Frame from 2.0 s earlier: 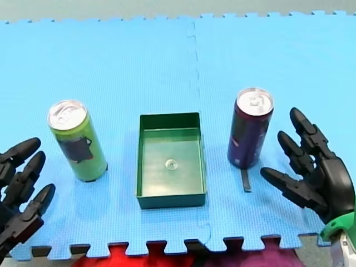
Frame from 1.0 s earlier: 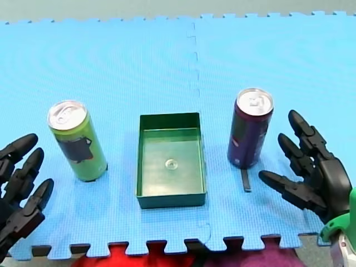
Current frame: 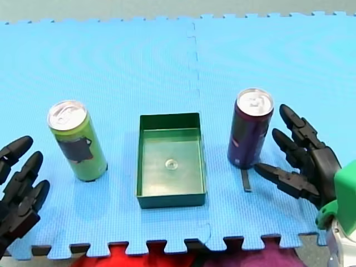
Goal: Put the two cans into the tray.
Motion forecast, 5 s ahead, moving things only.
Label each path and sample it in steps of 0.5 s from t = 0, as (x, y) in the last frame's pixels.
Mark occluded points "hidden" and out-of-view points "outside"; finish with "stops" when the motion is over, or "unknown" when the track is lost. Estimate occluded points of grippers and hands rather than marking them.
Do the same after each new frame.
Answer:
robot's right hand: (266, 148) (260, 141) (255, 137) (251, 138) (248, 134) (246, 132) (240, 134) (239, 134) (239, 134) (240, 137) (237, 138)

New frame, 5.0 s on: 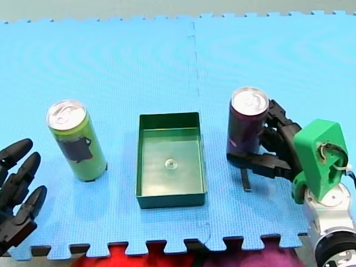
purple can: (246, 127) (243, 126) (243, 125) (248, 126) (247, 126) (248, 123) (252, 116) (251, 96) (247, 83) (244, 74) (233, 67)
robot's left hand: (27, 168) (26, 169) (27, 169) (27, 170) (27, 168) (26, 167) (25, 167) (29, 167) (36, 169) (39, 170) (36, 167)
robot's right hand: (237, 138) (234, 136) (235, 134) (241, 131) (235, 130) (231, 131) (238, 129) (228, 100) (228, 95) (225, 81) (208, 78)

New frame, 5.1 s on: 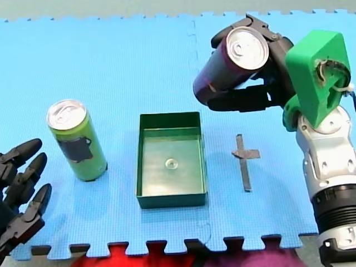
purple can: (231, 66) (205, 81) (187, 99) (180, 111) (176, 118) (179, 119) (183, 121) (185, 121) stops
robot's left hand: (34, 165) (28, 162) (26, 161) (27, 160) (27, 162) (28, 163) (27, 163) (25, 161) (26, 162) (27, 163) (28, 163)
robot's right hand: (205, 79) (181, 96) (169, 116) (163, 130) (162, 131) (168, 133) (169, 133) (171, 132) (174, 131) stops

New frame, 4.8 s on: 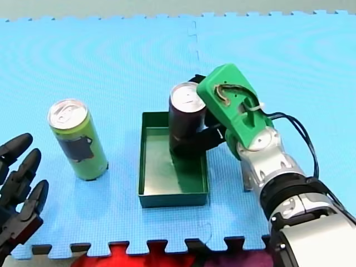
purple can: (187, 121) (184, 121) (178, 119) (175, 118) (177, 116) (182, 113) stops
robot's right hand: (175, 132) (174, 133) (171, 131) (173, 127) (174, 124) (184, 111) (186, 102) (195, 96) (199, 98) (209, 99) (234, 93)

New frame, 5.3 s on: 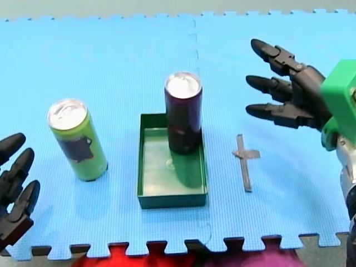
robot's left hand: (19, 163) (17, 163) (18, 155) (22, 152) (27, 160) (33, 149) (44, 142) (51, 144) (56, 137) (59, 137) (60, 143)
robot's right hand: (251, 92) (261, 111) (259, 118) (260, 122) (261, 120) (262, 118) (262, 118) (262, 117) (262, 117) (263, 115) (264, 113)

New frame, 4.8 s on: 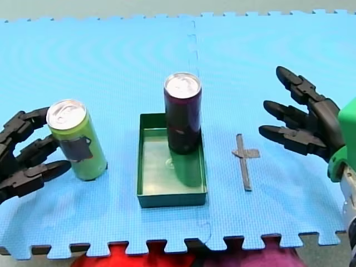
green can: (78, 140) (78, 140) (78, 140) (78, 140) (78, 140) (78, 140) (79, 139) (81, 137) (87, 135) (85, 137) (94, 137)
robot's left hand: (60, 140) (59, 139) (59, 137) (62, 137) (65, 136) (68, 132) (71, 130) (74, 128) (80, 124) (83, 128) (102, 132)
robot's right hand: (264, 114) (265, 113) (264, 112) (263, 113) (264, 112) (264, 111) (264, 110) (266, 109) (267, 108) stops

